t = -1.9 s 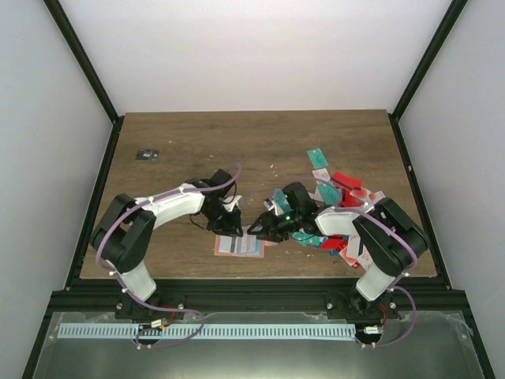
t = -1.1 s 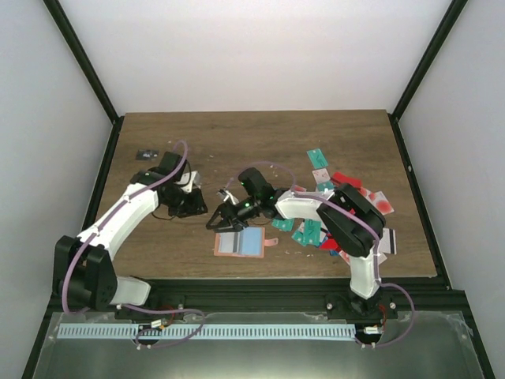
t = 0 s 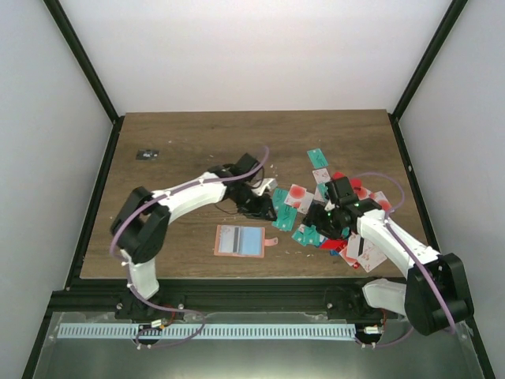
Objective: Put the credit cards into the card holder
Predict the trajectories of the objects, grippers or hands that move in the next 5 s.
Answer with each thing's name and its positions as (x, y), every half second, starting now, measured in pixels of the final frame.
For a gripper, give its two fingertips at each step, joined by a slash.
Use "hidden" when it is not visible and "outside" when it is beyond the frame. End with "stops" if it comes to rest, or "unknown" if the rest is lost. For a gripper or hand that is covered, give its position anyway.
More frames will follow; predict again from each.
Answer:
teal credit card: (312, 232) (312, 232) (308, 232) (303, 231) (302, 231) (298, 238) (296, 245) (297, 249) (297, 253) (297, 257) (295, 269)
teal credit card: (304, 234) (304, 234) (303, 233) (303, 233) (302, 233) (296, 240) (294, 251) (297, 254) stops
blue credit card: hidden hidden hidden hidden (317, 239) hidden (303, 236) (306, 238) (311, 242) stops
robot's left gripper: (270, 219)/(276, 219) (295, 225)/(300, 225) (296, 231)/(300, 232) (286, 253)/(290, 254) (286, 228)/(292, 230) (296, 220)/(301, 222) (287, 247)/(291, 248) (286, 247)/(291, 249) (292, 234)/(298, 236) (296, 242)/(301, 245) (297, 253)/(302, 256)
robot's right gripper: (303, 221)/(318, 230) (311, 227)/(326, 236) (302, 228)/(313, 236) (295, 239)/(303, 246) (306, 230)/(317, 239) (301, 225)/(310, 232) (296, 242)/(304, 250) (297, 249)/(308, 259) (298, 262)/(311, 275) (295, 266)/(308, 281) (294, 265)/(305, 279)

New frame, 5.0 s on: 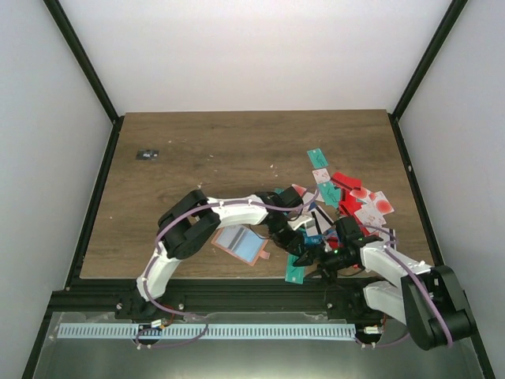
teal credit card: (295, 269) (291, 269) (290, 269) (290, 269) (292, 268) (294, 266) (292, 244) (290, 223) (290, 223) (295, 223) (298, 216)
teal credit card: (296, 257) (297, 253) (297, 252) (297, 250) (297, 247) (297, 243) stops
robot's left gripper: (297, 253)/(302, 256) (293, 252)/(299, 255) (280, 255)/(287, 258) (281, 264)/(287, 266) (281, 271)/(286, 273) (279, 267)/(285, 269) (257, 206)/(265, 207) (215, 245)/(224, 246) (220, 265)/(226, 266) (244, 265)/(249, 267) (273, 240)/(278, 242)
robot's right gripper: (294, 265)/(304, 279) (290, 264)/(299, 275) (291, 273)/(302, 284) (285, 274)/(295, 284) (284, 277)/(292, 284) (291, 275)/(291, 275) (284, 241)/(285, 241) (286, 230)/(286, 230) (286, 230)/(286, 231) (292, 232)/(292, 232) (297, 224)/(298, 224)

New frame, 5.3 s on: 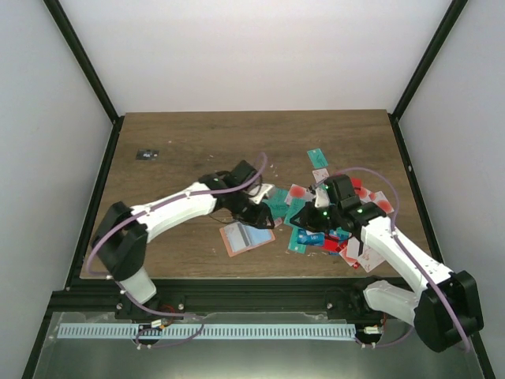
teal credit card: (295, 212) (274, 205) (273, 206) (266, 211) (249, 221) (241, 230) (240, 234) stops
robot's left gripper: (266, 225)/(274, 226) (257, 208)/(262, 209) (262, 204)/(264, 204) (269, 208)/(269, 208) (247, 220)/(247, 220) (237, 232)/(237, 232) (238, 234)/(239, 234) stops
robot's right gripper: (291, 221)/(292, 221) (272, 216)/(272, 216) (272, 217)/(272, 217) (272, 219)/(272, 219) (267, 213)/(273, 215) (261, 207)/(266, 210) (257, 214)/(261, 215) (266, 226)/(268, 226) (266, 226)/(268, 226) (266, 231)/(268, 231) (266, 232)/(268, 232)

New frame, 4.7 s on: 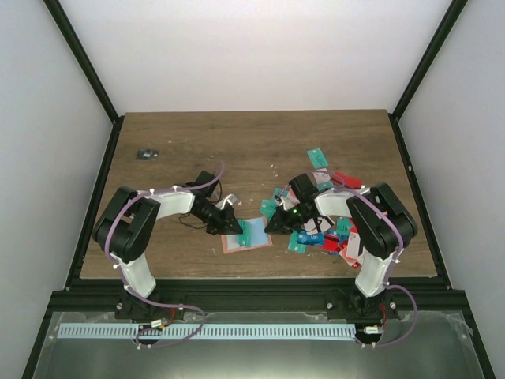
teal credit card: (244, 233) (244, 233) (243, 232) (247, 231) (250, 231) (253, 232) (255, 231) (255, 231) (250, 234) stops
robot's left gripper: (242, 233)/(242, 232) (242, 232)/(242, 232) (241, 232)/(241, 232) (243, 231)/(244, 230) (247, 229)/(247, 229) (249, 234)/(250, 233) (253, 231)/(255, 229) (249, 233)/(257, 227) (238, 238)/(254, 231) (235, 243)/(247, 239) (241, 255)/(248, 255)

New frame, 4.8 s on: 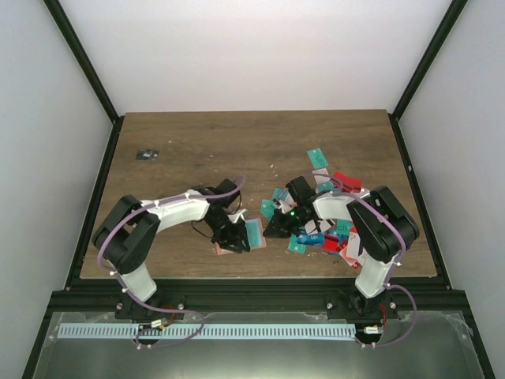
robot's left gripper: (242, 251)/(249, 250) (243, 254)/(250, 255) (250, 249)/(255, 250) (257, 237)/(263, 237) (242, 232)/(246, 232) (235, 235)/(236, 235) (236, 237)/(237, 237) (242, 237)/(242, 237) (243, 236)/(244, 236) (245, 235)/(246, 235) (243, 223)/(244, 223)
robot's right gripper: (264, 235)/(266, 236) (266, 237)/(267, 238) (267, 238)/(269, 239) (267, 239)/(269, 240) (265, 232)/(267, 232) (262, 226)/(265, 227) (260, 226)/(262, 227) (260, 228)/(262, 230) (260, 232)/(263, 233) (256, 233)/(258, 234) (250, 229)/(253, 230)

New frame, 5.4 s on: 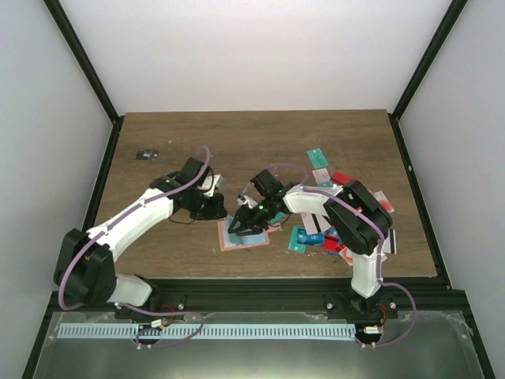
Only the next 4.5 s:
teal credit card: (297, 240) (297, 240) (297, 240) (297, 240) (297, 240) (297, 240) (297, 240) (295, 248) (292, 256) (290, 261)
blue credit card: (310, 238) (310, 238) (310, 238) (310, 238) (310, 238) (310, 238) (310, 238) (312, 247) (315, 257) (316, 264)
white card with black stripe: (312, 222) (312, 222) (312, 222) (312, 222) (312, 222) (312, 222) (312, 222) (309, 236) (306, 251) (304, 261)
robot's left gripper: (226, 215)/(226, 215) (219, 219)/(221, 219) (225, 219)/(227, 219) (258, 213)/(259, 213) (286, 214)/(287, 214) (299, 214)/(300, 214) (308, 203)/(310, 203) (299, 219)/(300, 219) (292, 242)/(294, 242) (291, 244)/(292, 245)
robot's right gripper: (229, 232)/(237, 235) (221, 231)/(233, 235) (256, 213)/(269, 218) (303, 205)/(324, 217) (316, 218)/(341, 234) (317, 210)/(335, 225) (321, 204)/(334, 213) (306, 213)/(318, 220) (300, 232)/(311, 241) (303, 242)/(318, 253)

